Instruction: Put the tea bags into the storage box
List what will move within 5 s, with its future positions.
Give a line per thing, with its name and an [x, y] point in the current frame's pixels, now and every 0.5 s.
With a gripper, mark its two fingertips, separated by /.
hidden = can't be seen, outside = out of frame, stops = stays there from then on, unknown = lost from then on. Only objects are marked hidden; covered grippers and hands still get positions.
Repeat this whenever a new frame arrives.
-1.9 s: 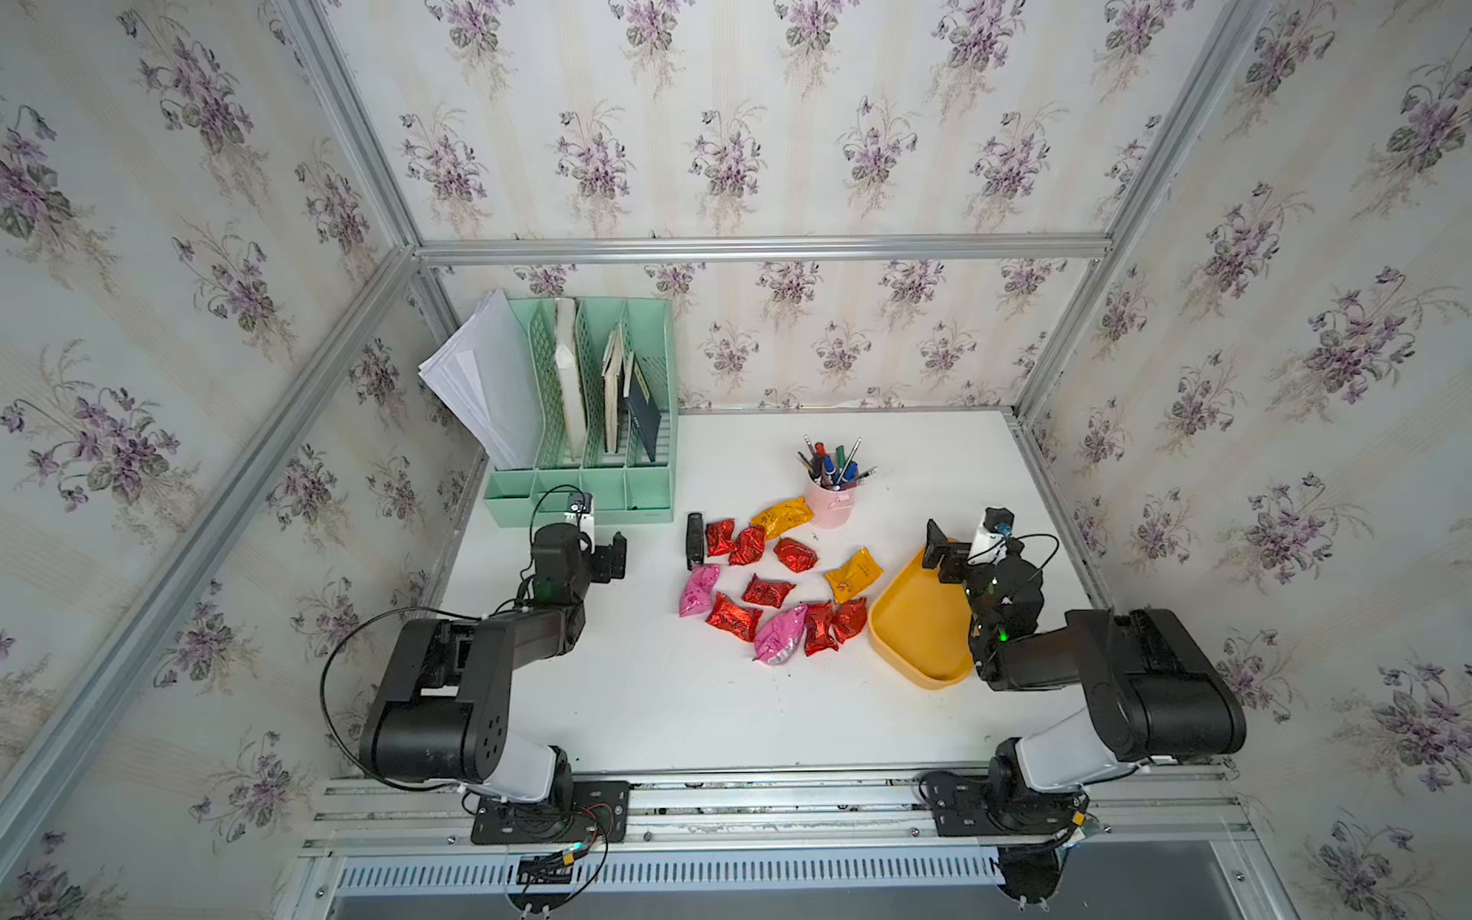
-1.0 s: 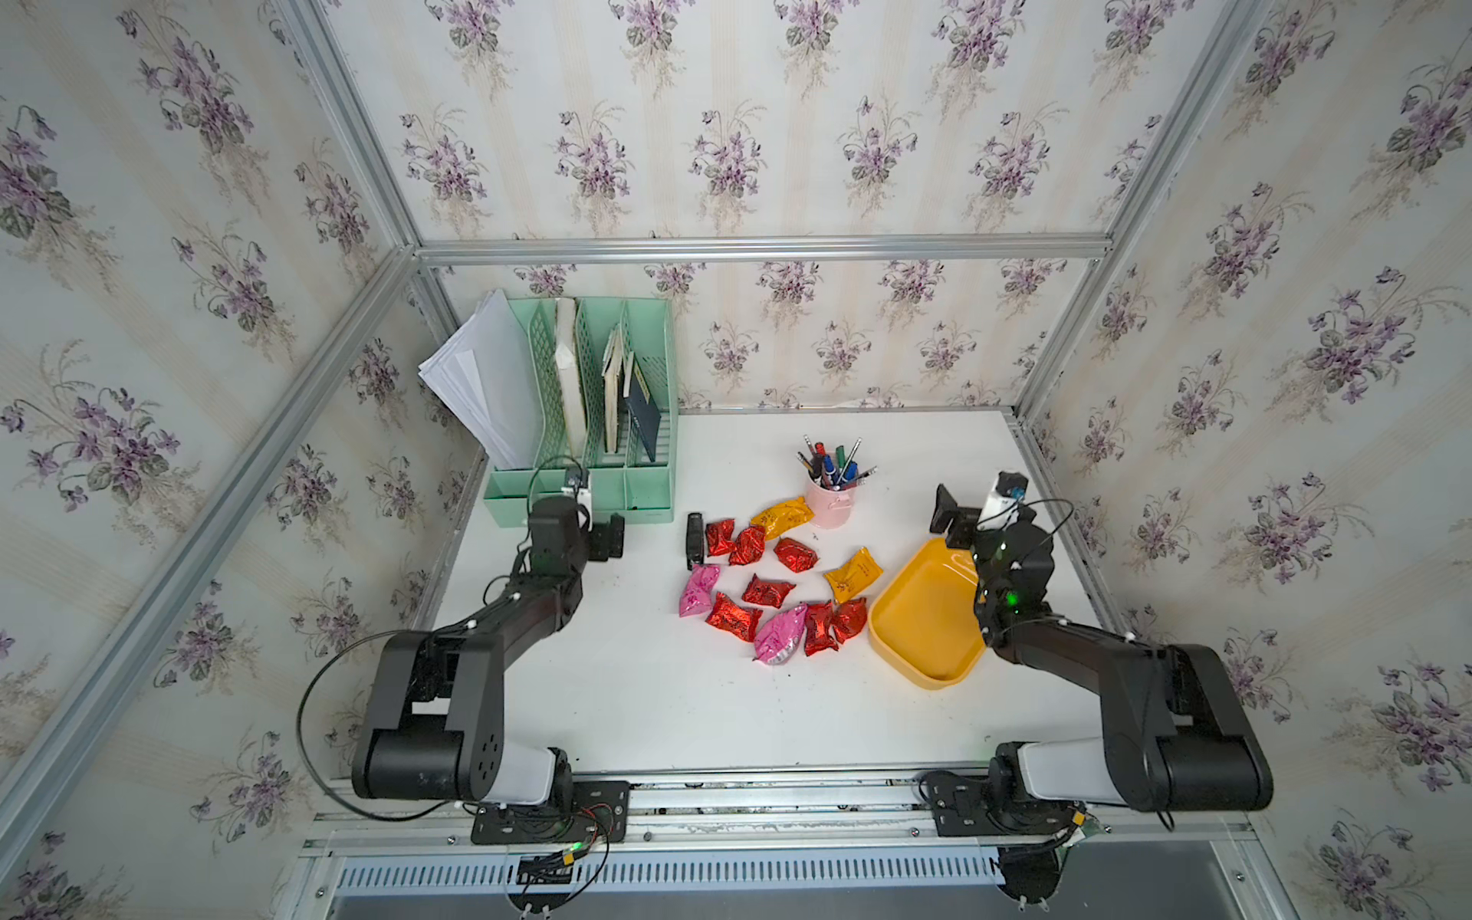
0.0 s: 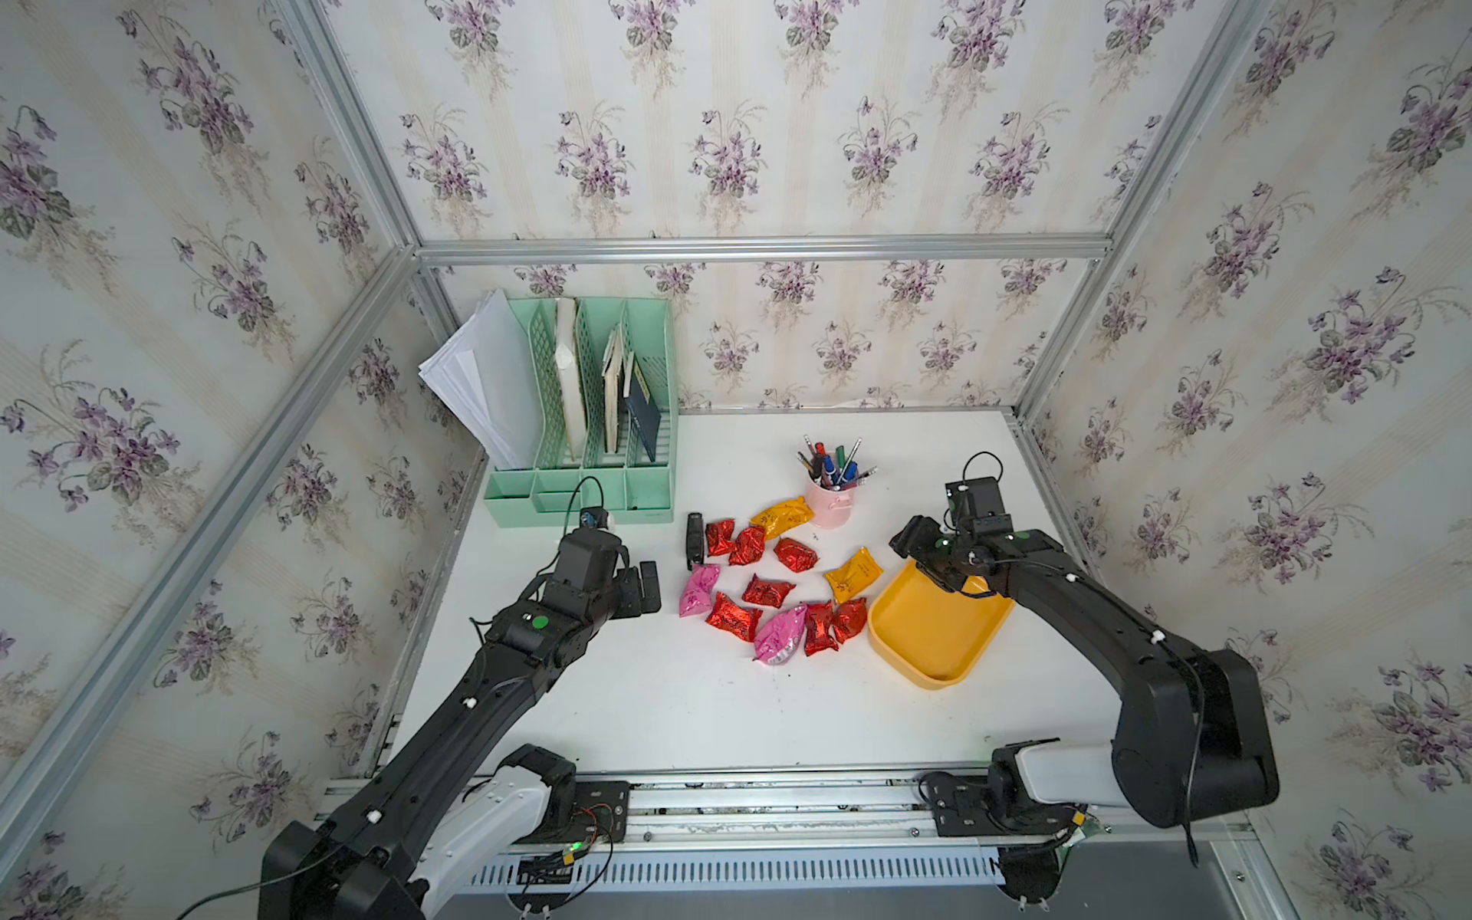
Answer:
yellow storage box: [941, 609] [943, 598] [946, 586] [948, 577] stops
yellow tea bag: [851, 575] [851, 575] [851, 575] [851, 575] [850, 577] [849, 579] [842, 565] [840, 545] [878, 545] [915, 545] [912, 545]
robot's left gripper: [594, 579]/[654, 573] [597, 562]/[657, 560] [592, 566]/[653, 563] [596, 566]/[656, 555] [601, 573]/[661, 562] [602, 578]/[662, 569] [600, 582]/[660, 576] [618, 573]/[677, 573] [629, 575]/[686, 569] [622, 591]/[680, 576] [620, 596]/[679, 586]
robot's right gripper: [893, 542]/[921, 565] [891, 544]/[916, 561] [902, 552]/[906, 553] [876, 553]/[897, 555] [841, 566]/[876, 580] [837, 563]/[866, 587] [830, 570]/[842, 578] [854, 521]/[865, 527] [917, 547]/[929, 551] [901, 538]/[921, 543] [865, 541]/[899, 551]

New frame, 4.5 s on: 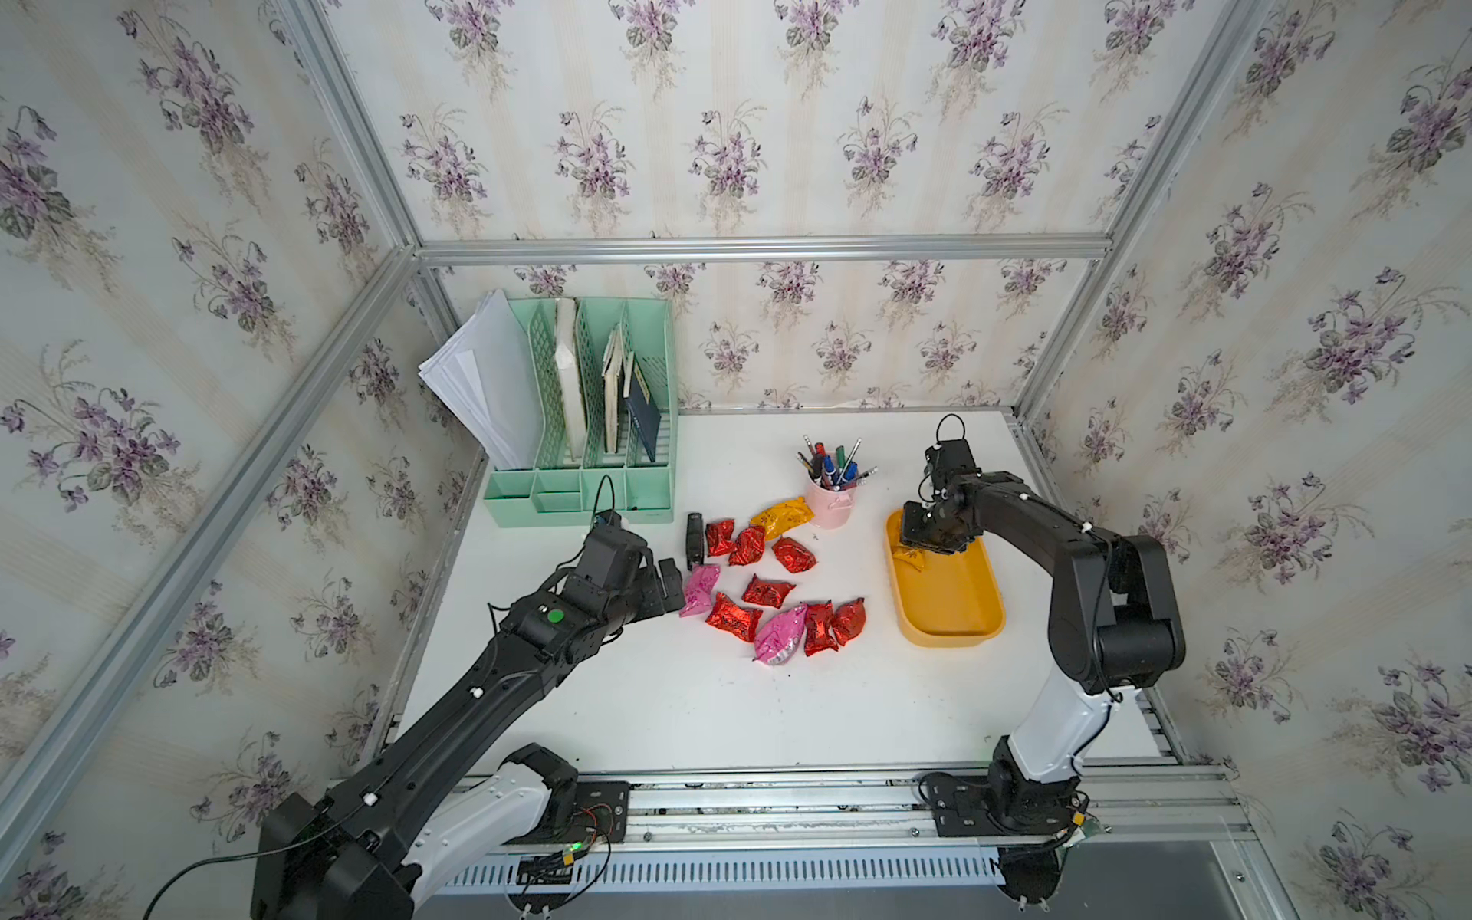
red tea bag: [849, 619] [848, 620] [847, 622] [846, 623] [899, 543] [933, 549] stops
robot's left gripper: [622, 591]/[680, 576] [620, 596]/[679, 586] [622, 600]/[681, 602] [618, 606]/[677, 611] [622, 609]/[681, 610] [641, 600]/[697, 590] [661, 603]/[719, 592] [643, 610]/[703, 599] [643, 599]/[705, 599] [637, 599]/[698, 605] [654, 590]/[713, 597]
robot's right gripper: [901, 538]/[921, 543] [865, 541]/[899, 551] [834, 614]/[867, 633] [840, 613]/[859, 625] [835, 561]/[848, 567] [958, 527]/[970, 534] [939, 544]/[952, 549] [898, 528]/[927, 536] [805, 625]/[835, 623] [801, 619]/[826, 617] [820, 588]/[829, 588]

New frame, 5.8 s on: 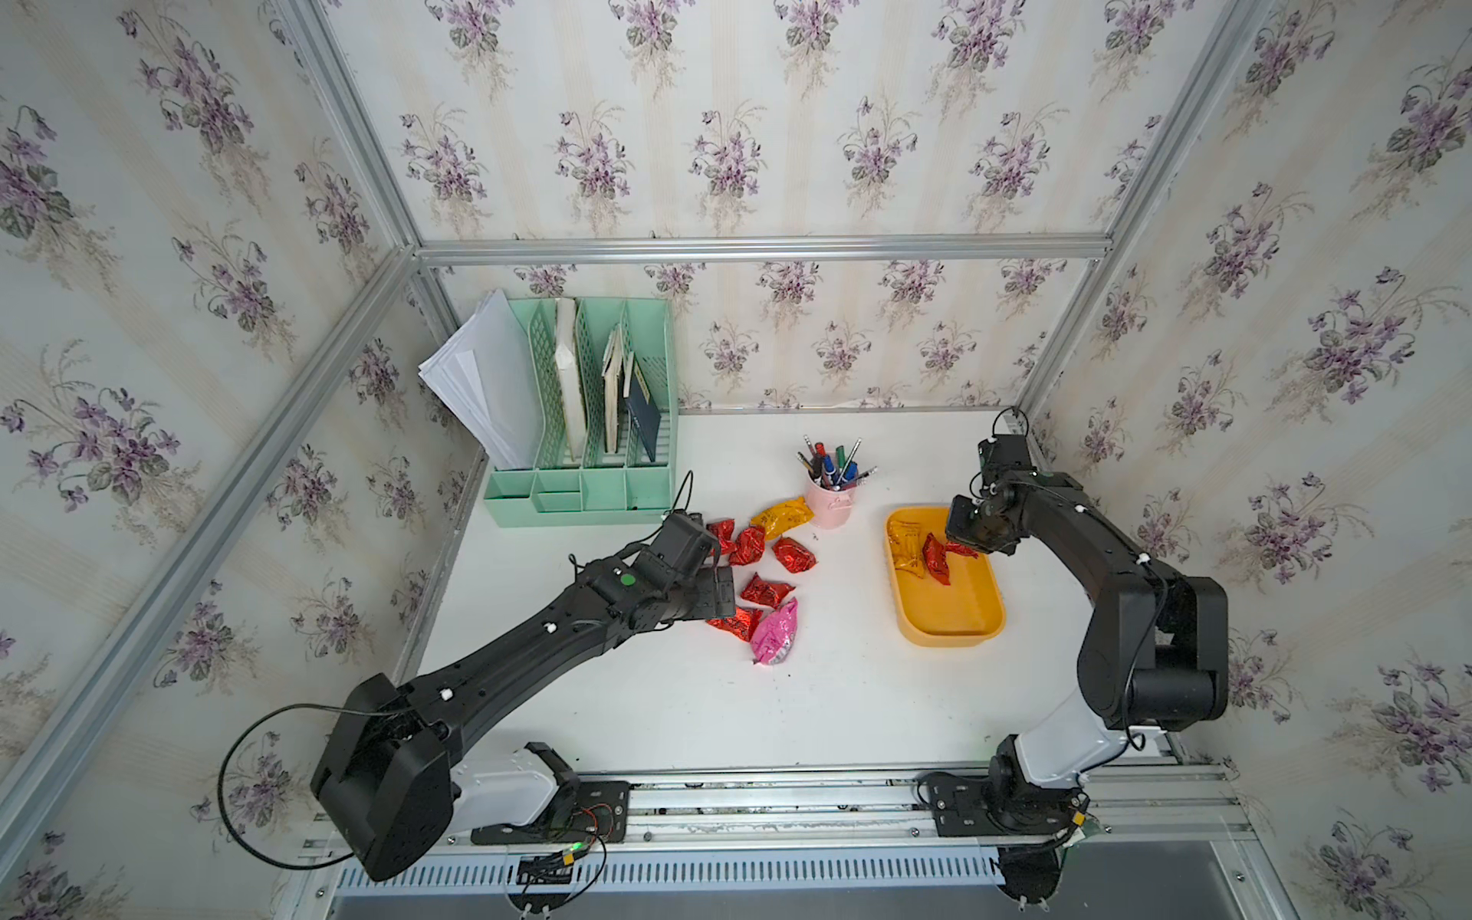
red tea bag: [961, 547] [960, 551] [958, 551] [957, 552] [957, 552] [957, 552] hidden hidden hidden hidden [950, 598]
pink tea bag: [775, 632] [774, 632] [773, 632] [769, 629] [764, 626] hidden hidden [929, 595] [916, 593] stops
robot's left gripper: [672, 597]/[731, 592] [652, 612]/[712, 600] [644, 611]/[706, 606] [636, 623]/[697, 626] [619, 632]/[680, 635] [634, 619]/[695, 624] [691, 576]/[749, 580] [680, 589]/[738, 586] [652, 598]/[713, 589] [639, 601]/[701, 596] [640, 592]/[702, 593]
robot's right gripper: [958, 537]/[964, 539] [947, 532]/[974, 541] [817, 607]/[852, 613] [741, 628]/[780, 638] [742, 624]/[779, 635] [767, 616]/[787, 621] [905, 564]/[922, 571] [920, 596]/[937, 601] [890, 583]/[924, 592] [861, 568]/[901, 576] [873, 547]/[912, 561]

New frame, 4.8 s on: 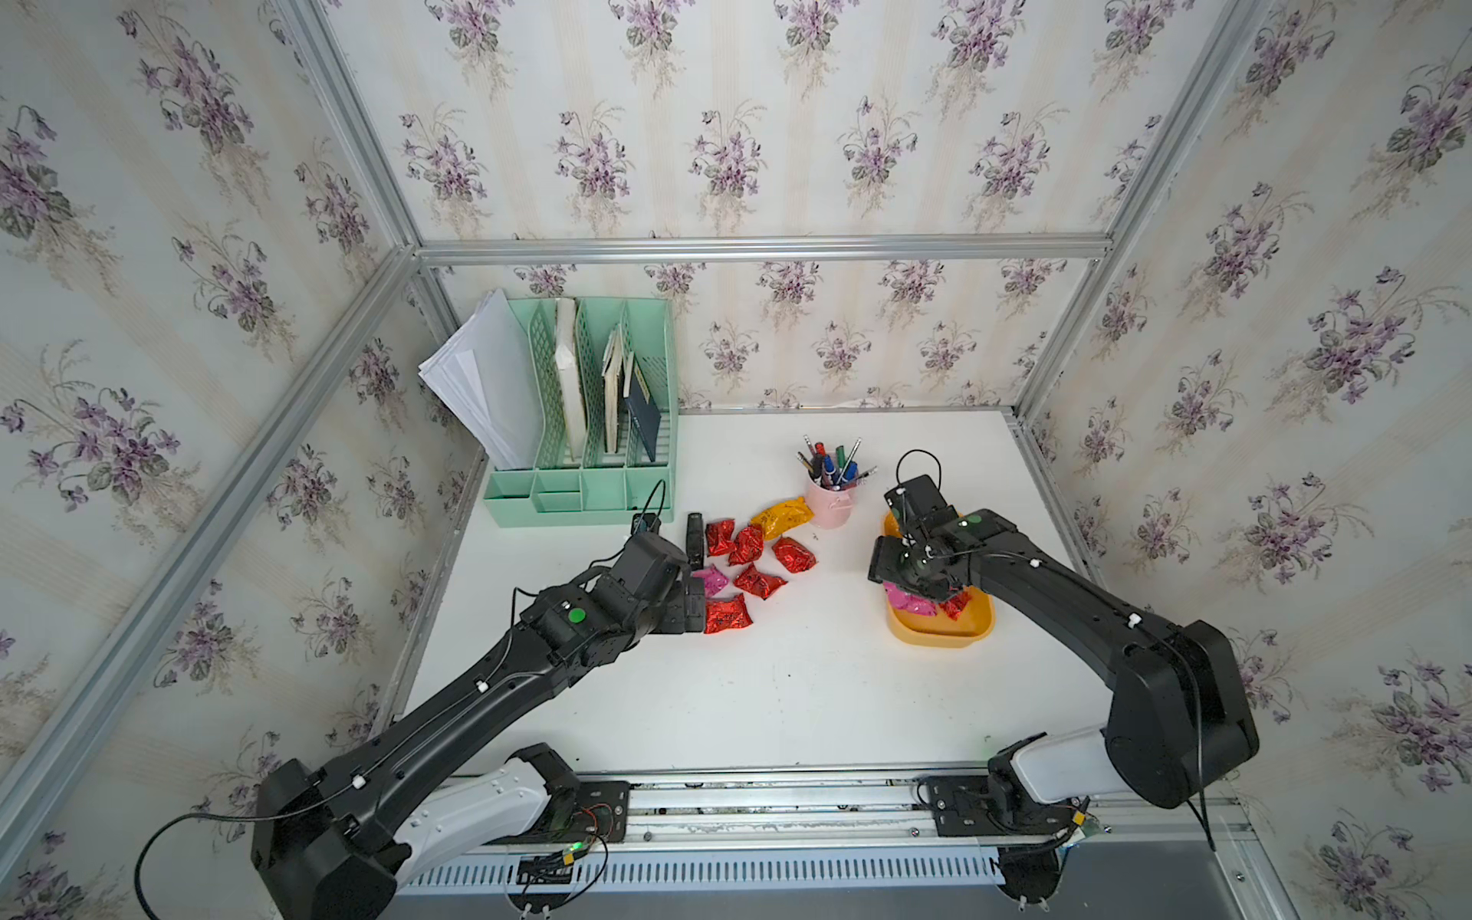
red tea bag: [759, 582] [759, 582] [759, 582] [774, 593] [814, 574] [877, 555] [943, 538] hidden hidden hidden hidden
robot's left gripper: [638, 595]/[700, 594] [631, 596]/[693, 596] [609, 617]/[671, 613] [590, 642]/[652, 628] [631, 598]/[691, 592] [661, 592]/[719, 587] [652, 598]/[710, 587] [621, 609]/[681, 596] [614, 608]/[675, 598] [599, 625]/[660, 611] [596, 629]/[657, 612]
robot's right gripper: [874, 571]/[913, 583] [824, 571]/[854, 578] [743, 570]/[778, 566] [764, 588]/[775, 585] [789, 568]/[796, 568] [939, 528]/[945, 531] [939, 520]/[958, 528] [852, 540]/[884, 545] [780, 545]/[810, 542] [779, 549]/[806, 542] [791, 562]/[800, 561]

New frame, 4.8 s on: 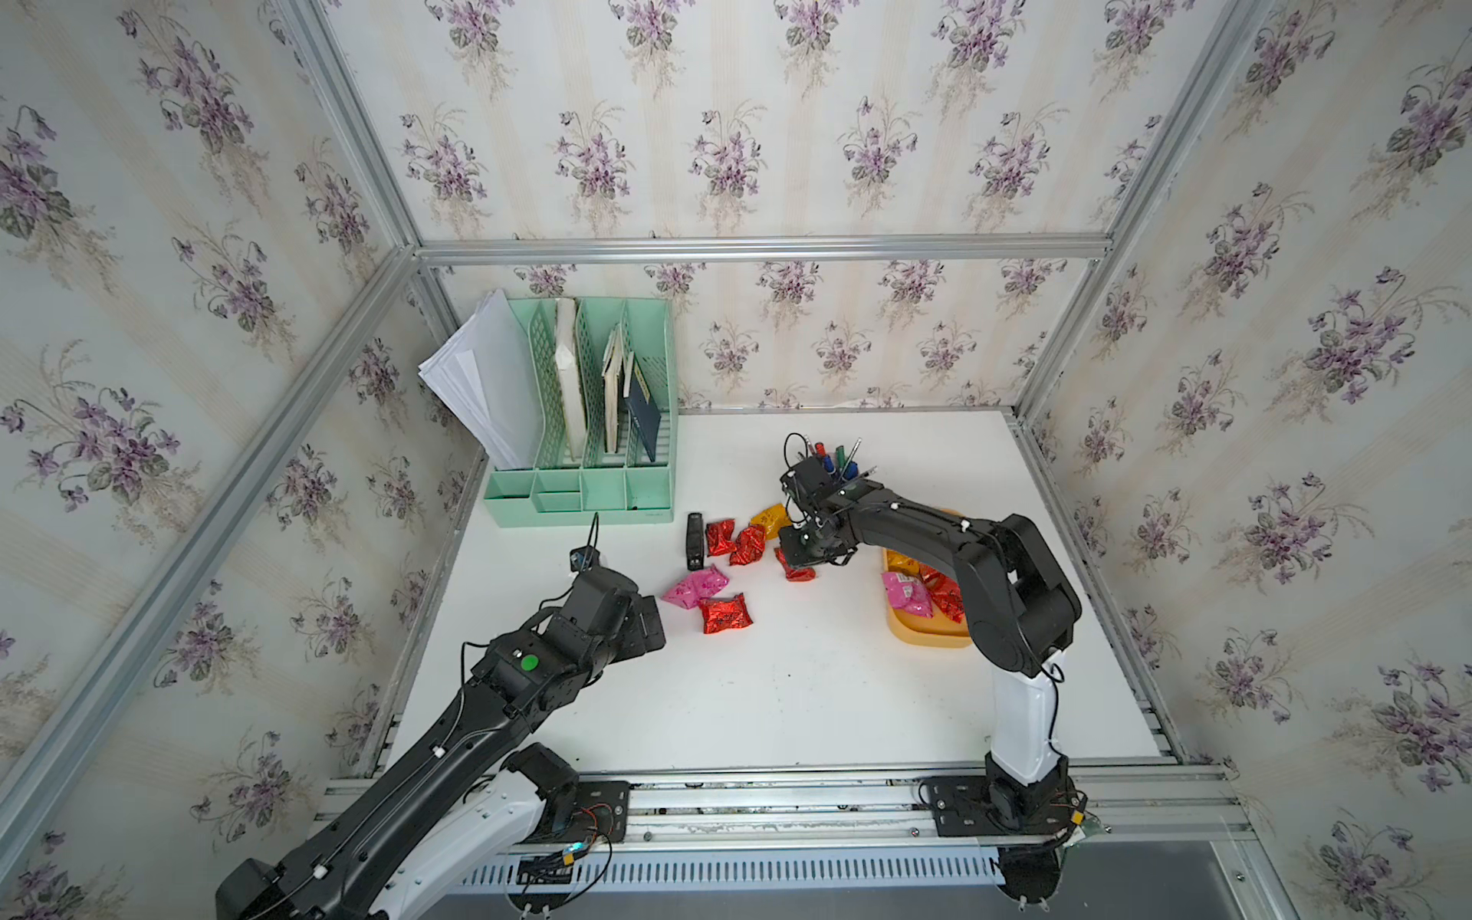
red tea bag: [796, 563] [860, 543] [919, 532] [953, 551] [954, 545] [937, 541] hidden [934, 540] stops
robot's left gripper: [596, 629]/[657, 612] [614, 617]/[674, 604] [659, 585]/[716, 577] [679, 574]/[735, 564] [672, 576]/[730, 565] [648, 593]/[707, 581] [634, 596]/[694, 585] [616, 621]/[675, 611] [598, 635]/[658, 621] [593, 638]/[653, 624] [598, 622]/[659, 612]
robot's right gripper: [786, 560]/[801, 557] [801, 555]/[805, 555] [941, 528]/[943, 529] [945, 557]/[961, 563] [961, 542]/[996, 566] [928, 544]/[957, 575] [840, 548]/[881, 557] [730, 606]/[771, 611] [687, 584]/[725, 579] [719, 626]/[759, 624] [712, 639]/[755, 634]

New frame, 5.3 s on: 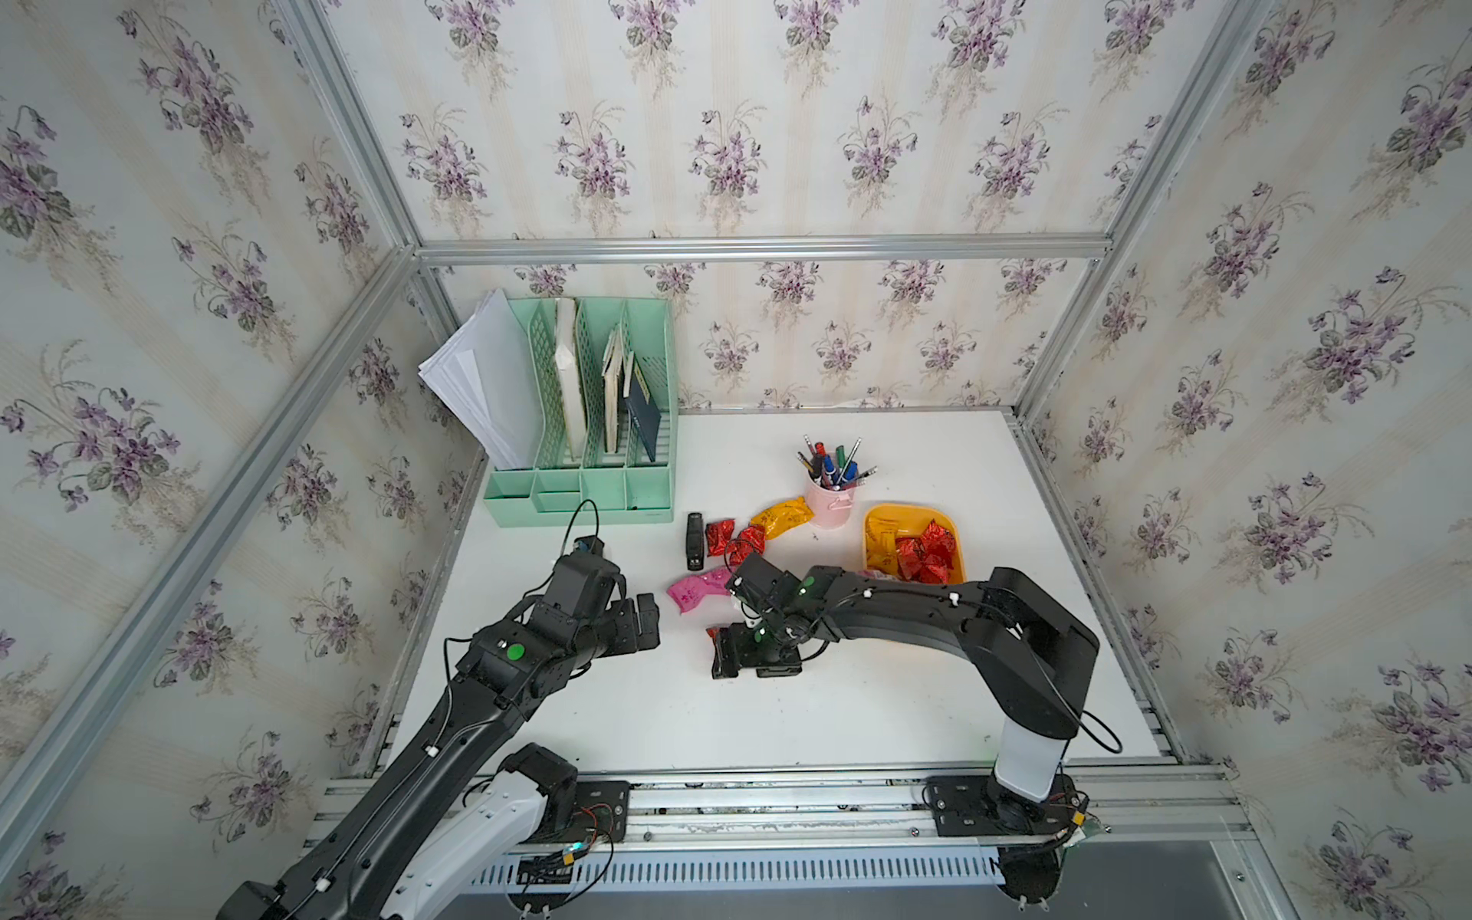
red tea bag: [729, 639] [724, 623] [719, 606] hidden hidden hidden hidden [908, 525] stops
robot's right gripper: [715, 674]/[758, 673] [692, 625]/[737, 628] [693, 607]/[746, 613] [728, 599]/[748, 601] [749, 592]/[752, 593] [811, 559]/[813, 559] [895, 511]/[896, 513] [890, 524]/[894, 527] [820, 530]/[854, 548] [716, 557]/[745, 577] [702, 565]/[714, 578]

